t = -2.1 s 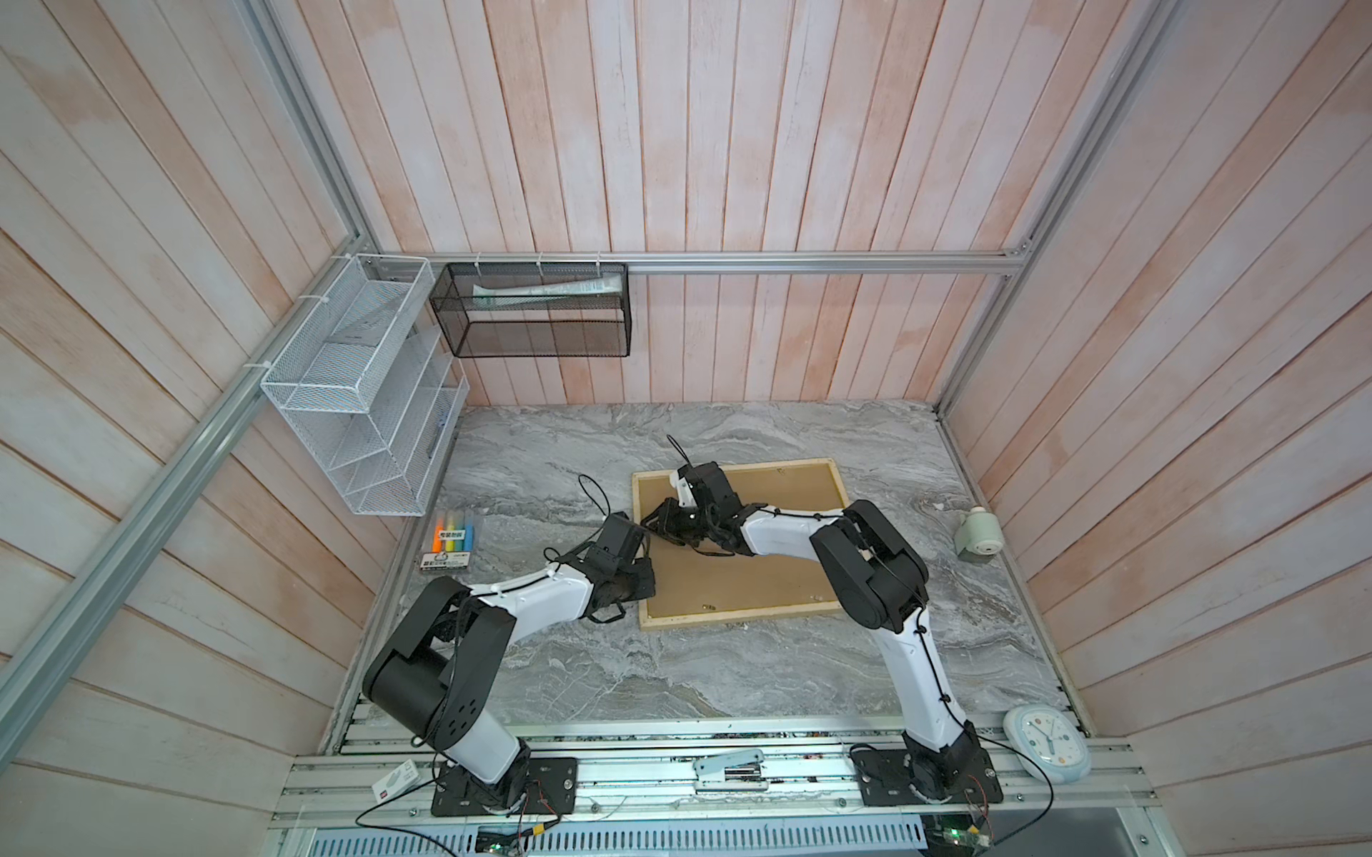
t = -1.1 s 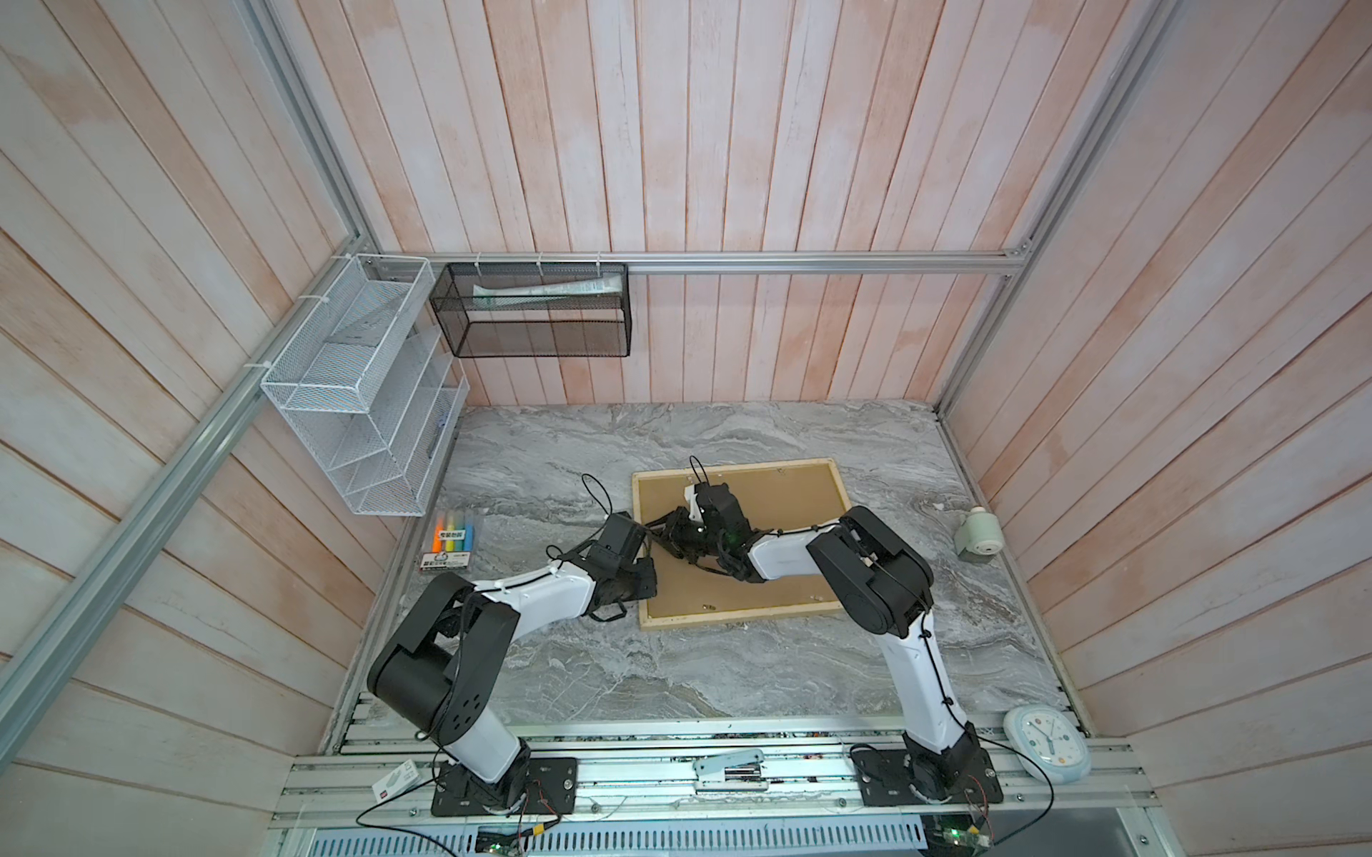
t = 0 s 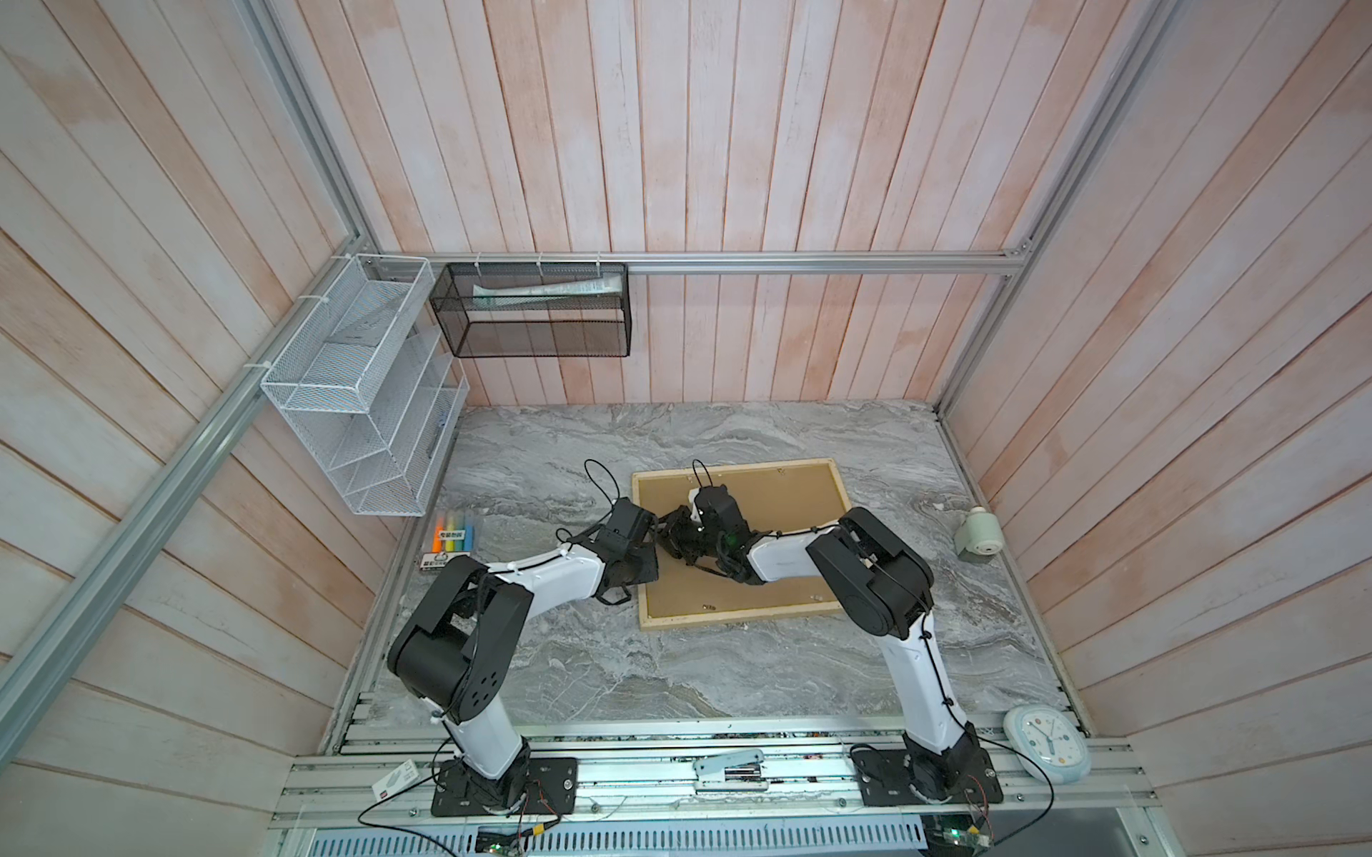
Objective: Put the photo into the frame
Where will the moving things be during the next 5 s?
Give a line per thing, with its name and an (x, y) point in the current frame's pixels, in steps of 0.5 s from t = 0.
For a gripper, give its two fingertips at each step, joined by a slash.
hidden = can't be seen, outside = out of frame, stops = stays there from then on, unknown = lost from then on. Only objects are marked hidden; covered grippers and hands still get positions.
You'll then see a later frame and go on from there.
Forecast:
robot's right gripper: (646, 526)/(651, 533) (641, 521)/(645, 528) (640, 520)/(644, 527) (641, 519)/(645, 526) (656, 522)/(660, 529) (656, 520)/(660, 527) (632, 519)/(638, 524) (633, 516)/(639, 523) (633, 512)/(638, 519) (641, 511)/(645, 518) (670, 508)/(674, 514)

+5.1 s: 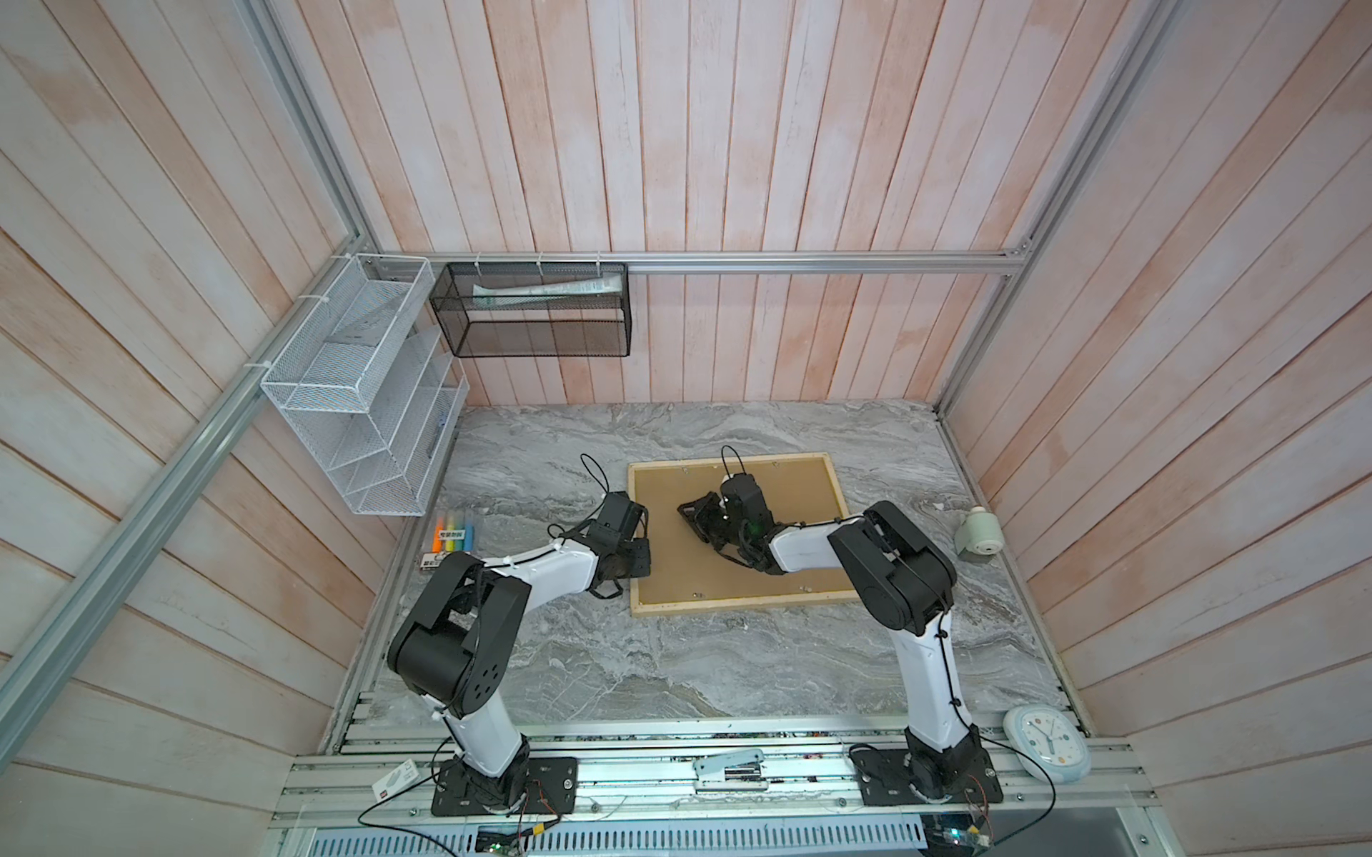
wooden picture frame with brown backing: (740, 529) (740, 529) (740, 529) (740, 529) (740, 529) (740, 529) (737, 527) (717, 528) (684, 529) stops
robot's left gripper: (630, 561)/(641, 560) (623, 567)/(641, 566) (628, 573)/(648, 572) (632, 605)/(653, 603) (641, 608)/(661, 606) (644, 603)/(665, 601) (636, 587)/(656, 585) (623, 583)/(646, 580) (619, 585)/(647, 578) (616, 594)/(646, 586) (620, 601)/(647, 595)
robot's right gripper: (680, 508)/(684, 514) (737, 505)/(744, 510) (791, 500)/(801, 504) (836, 512)/(847, 516) (846, 518)/(857, 522) (845, 525)/(856, 529) (846, 525)/(852, 528) (844, 527)/(851, 531) (786, 554)/(794, 557) stops

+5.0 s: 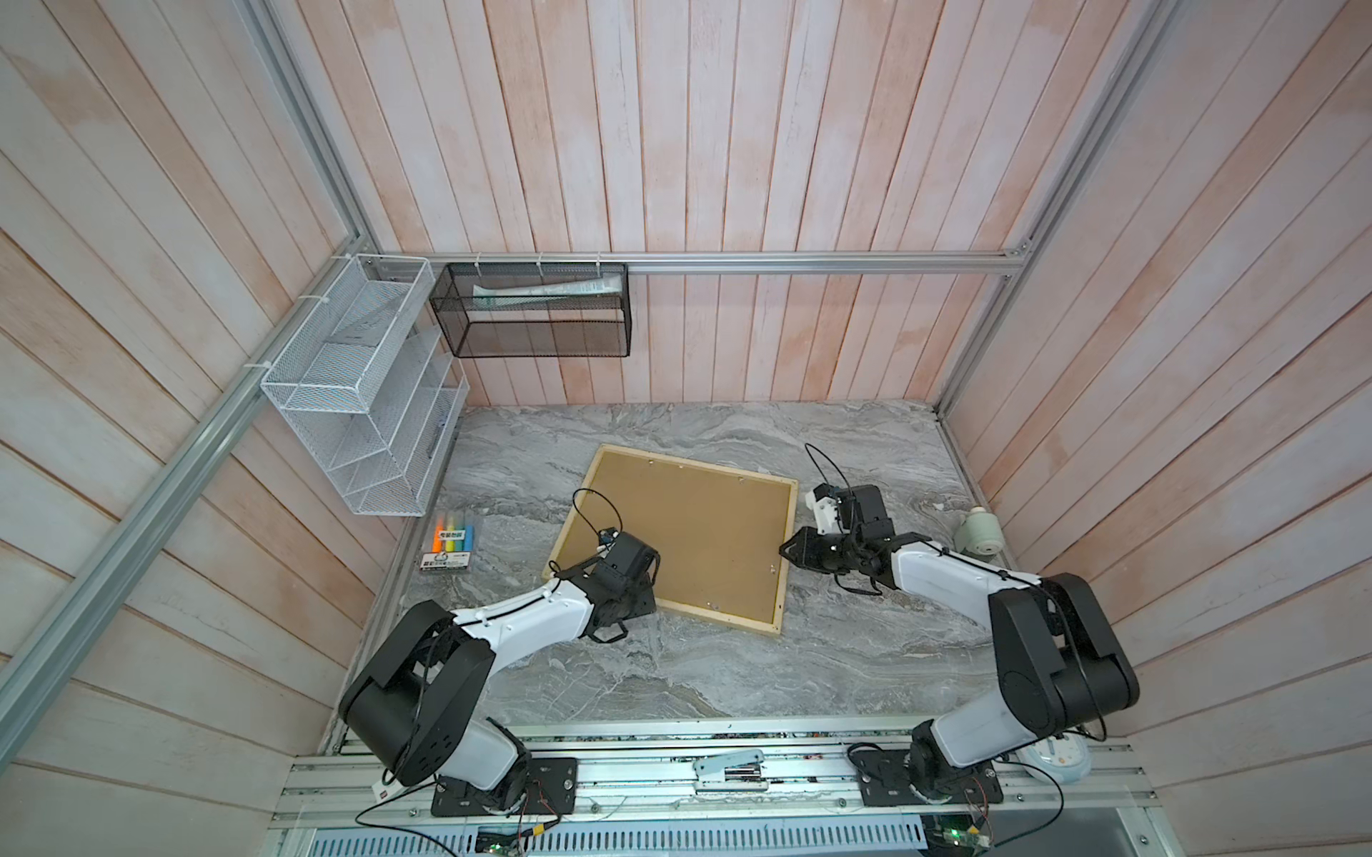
wooden picture frame with brown backing: (680, 531) (689, 521) (699, 508) (699, 508) (699, 508) (699, 508) (699, 508) (708, 512) (723, 518) stops
robot's left gripper: (620, 601)/(647, 595) (630, 584)/(654, 578) (635, 563)/(658, 560) (633, 562)/(658, 558) (633, 562)/(658, 558) (632, 562)/(658, 558) (632, 562)/(658, 558) (633, 562)/(659, 558) (639, 551)/(664, 548) (642, 532)/(665, 528) (649, 541)/(673, 536)
robot's right gripper: (781, 550)/(789, 552) (778, 550)/(785, 552) (755, 565)/(763, 566) (735, 585)/(742, 584) (723, 609)/(729, 607) (717, 595)/(725, 591) (730, 585)/(739, 583) (725, 602)/(733, 599) (710, 613)/(716, 610) (702, 593)/(708, 591) (724, 568)/(730, 567)

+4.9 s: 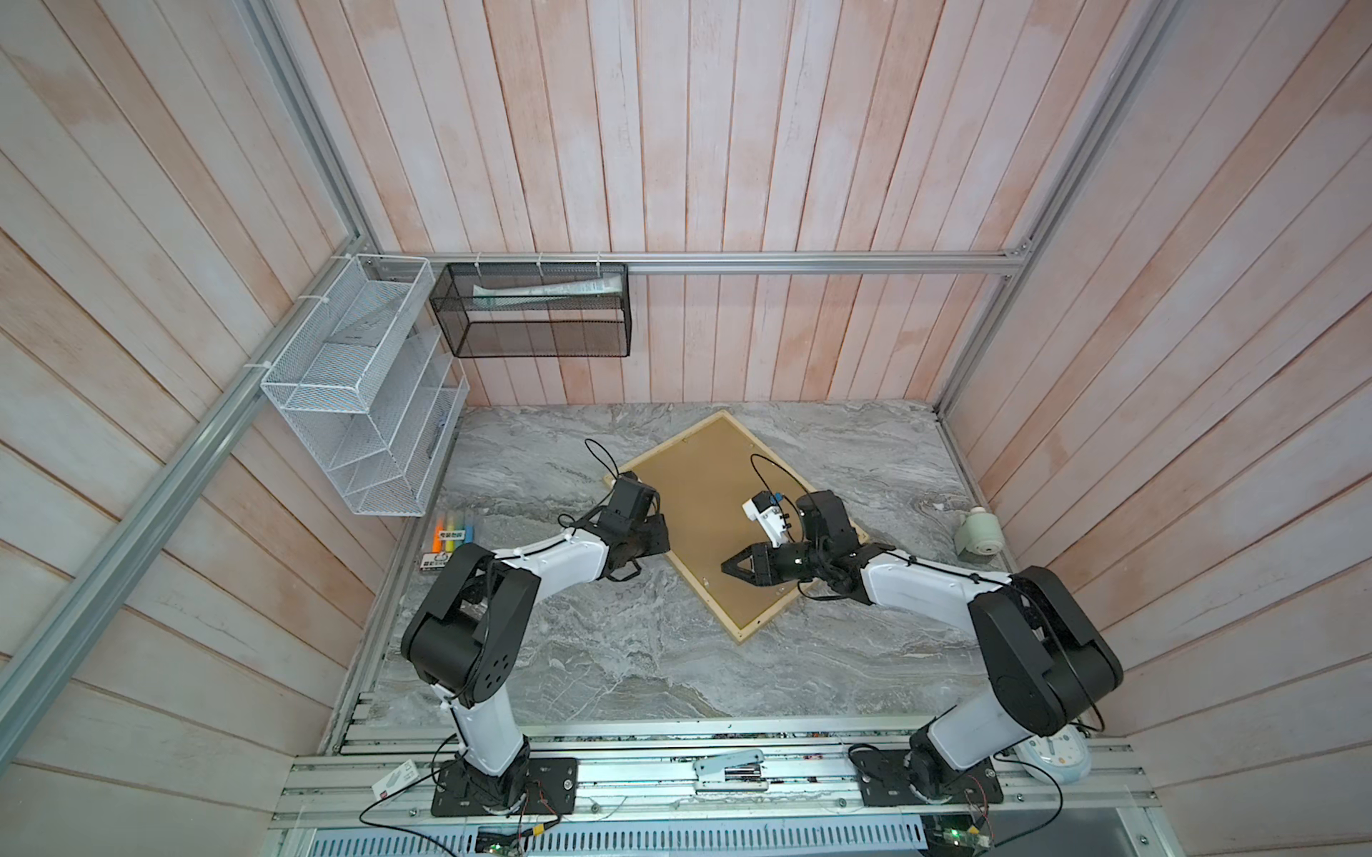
robot's left gripper: (643, 537)/(667, 532) (655, 557)/(678, 553) (661, 553)/(680, 550) (663, 539)/(674, 538) (667, 528)/(676, 529) (658, 526)/(672, 527) (661, 536)/(682, 538) (666, 544)/(687, 544) stops
robot's right gripper: (723, 567)/(729, 566) (726, 566)/(733, 565) (727, 565)/(733, 565) (732, 565)/(738, 565) (735, 565)/(742, 564) (736, 564)/(742, 564) (737, 565)/(744, 565) (740, 565)/(747, 566) (741, 565)/(747, 565) (742, 557)/(748, 558) (721, 514)/(728, 518)

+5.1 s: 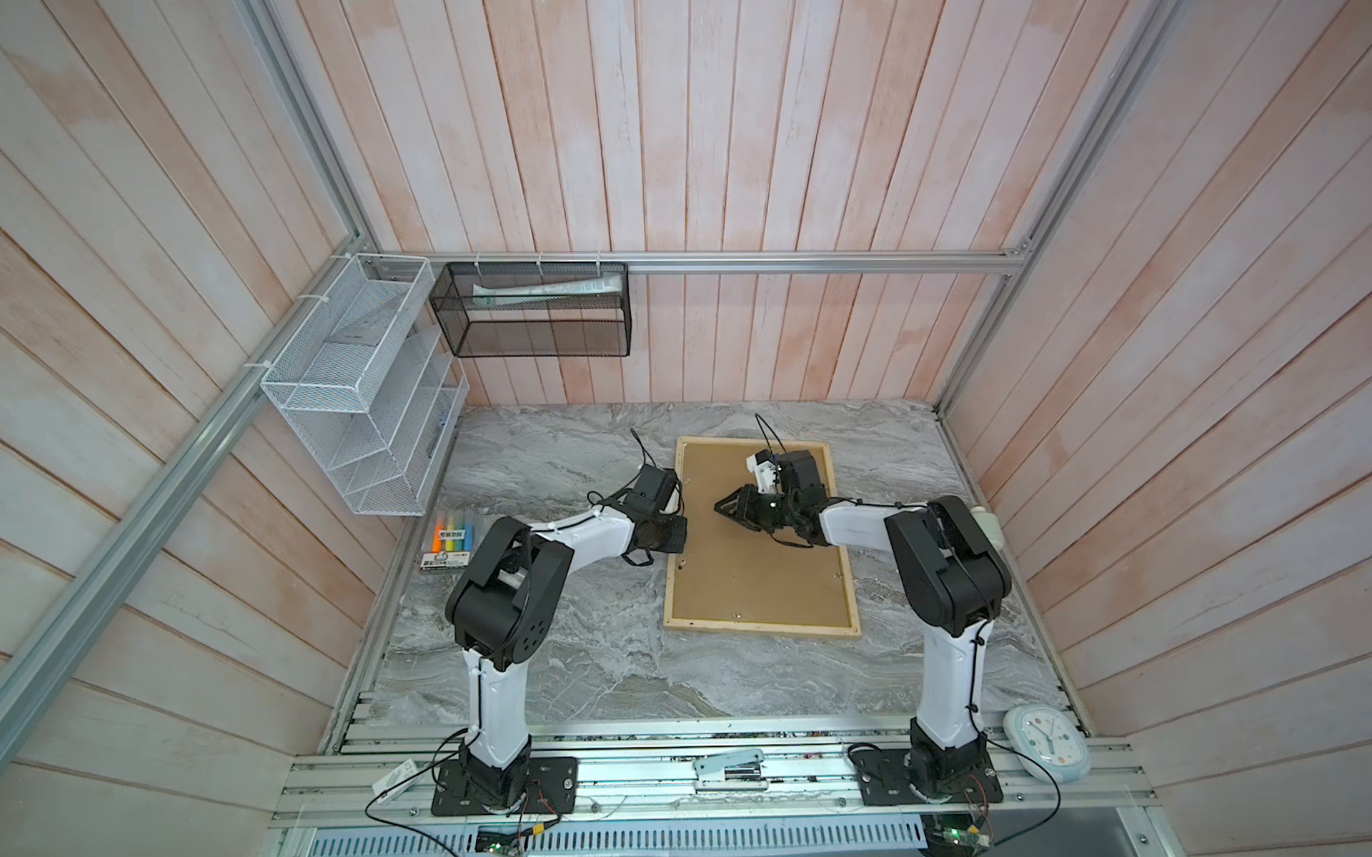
wooden picture frame with brown backing: (757, 533) (761, 544) (761, 544) (761, 544) (761, 544) (761, 544) (761, 544) (761, 544) (741, 517) (732, 510) (731, 510)
robot's left gripper: (672, 539)/(680, 540) (674, 545)/(680, 545) (672, 548)/(684, 548) (672, 548)/(682, 548) (673, 548)/(682, 548) (673, 548)/(682, 548) (671, 547)/(679, 547) (670, 546)/(678, 545) (654, 527)/(662, 524) (640, 523)/(654, 517) (641, 536)/(660, 532)
robot's right gripper: (715, 507)/(721, 511) (693, 493)/(699, 497) (691, 490)/(697, 495) (688, 483)/(693, 488) (686, 480)/(691, 487) (687, 478)/(690, 486) (689, 486)/(693, 493) (740, 513)/(745, 518) (740, 537)/(747, 541) (731, 538)/(737, 542) (701, 535)/(708, 539)

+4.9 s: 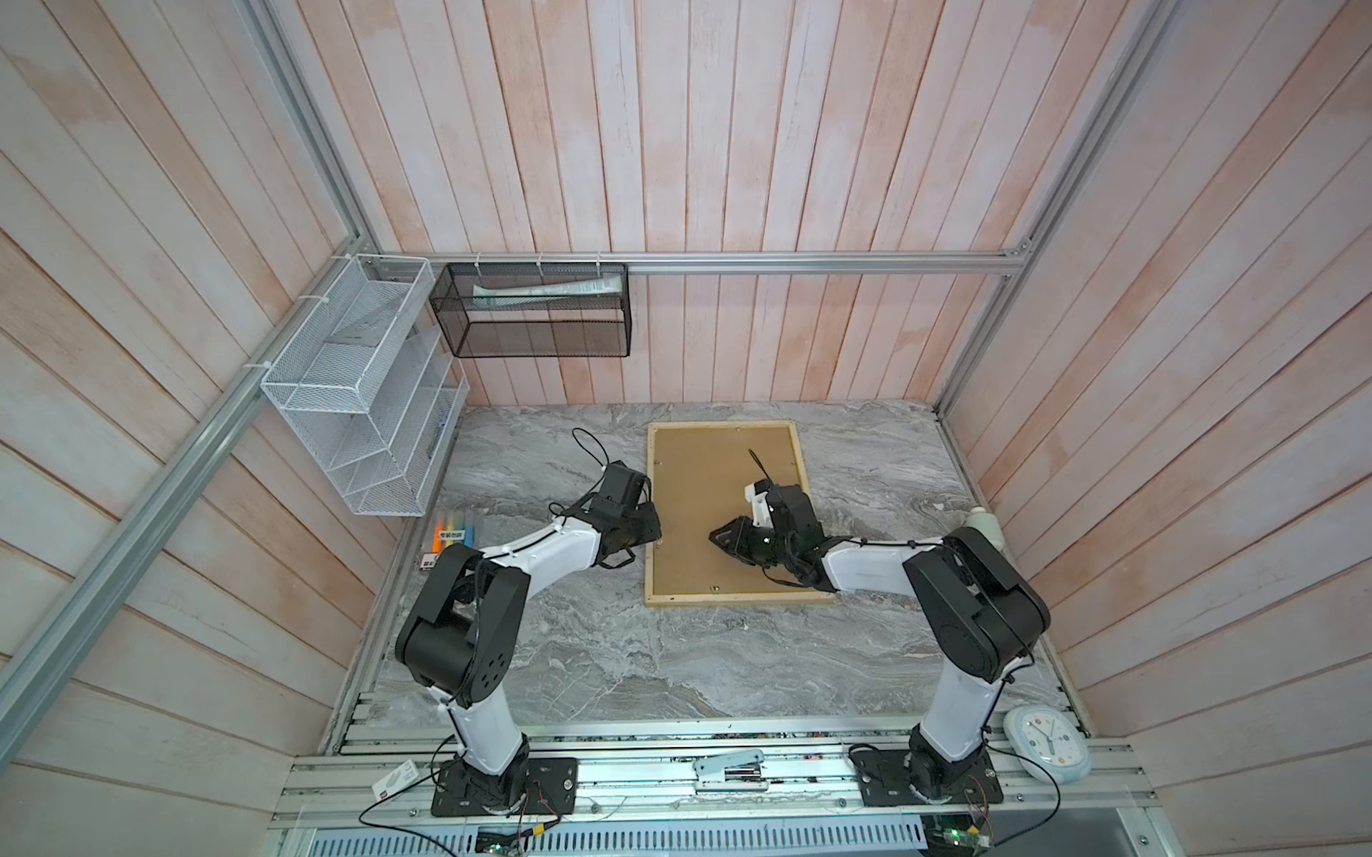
robot's left gripper: (639, 527)/(656, 522) (635, 573)/(654, 570) (638, 578)/(654, 575) (641, 577)/(655, 575) (647, 576)/(659, 574) (647, 577)/(659, 576) (648, 574)/(658, 572) (647, 574)/(657, 572) (643, 573)/(658, 571) (638, 575)/(659, 572) (637, 603)/(662, 598)
robot's right gripper: (711, 536)/(718, 540) (678, 542)/(688, 547) (655, 539)/(664, 545) (651, 543)/(660, 549) (651, 541)/(659, 548) (651, 538)/(657, 546) (649, 533)/(654, 542) (660, 534)/(666, 541) (746, 490)/(755, 496) (797, 483)/(809, 487) (802, 502)/(815, 504)

